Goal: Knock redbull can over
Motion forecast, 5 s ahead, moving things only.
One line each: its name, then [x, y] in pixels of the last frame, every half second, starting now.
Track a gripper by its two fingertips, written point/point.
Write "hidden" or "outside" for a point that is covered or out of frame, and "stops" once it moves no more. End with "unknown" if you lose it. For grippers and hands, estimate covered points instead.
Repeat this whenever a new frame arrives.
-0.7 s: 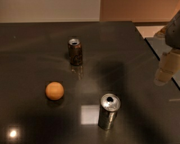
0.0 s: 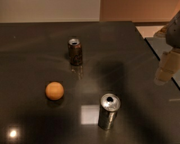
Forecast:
slim silver Red Bull can: [109, 112] [109, 112] [109, 112] [109, 112] [109, 112] [109, 112] [109, 112] [112, 104] [115, 97] [118, 87] [123, 72]
robot gripper: [154, 36]/[157, 83] [149, 44]/[156, 94] [140, 55]/[151, 109] [127, 65]/[142, 124] [118, 72]/[134, 131] [110, 78]/[125, 133] [103, 84]/[116, 136] [105, 82]/[115, 122] [108, 80]/[113, 108] [110, 75]/[114, 94] [114, 64]/[120, 80]

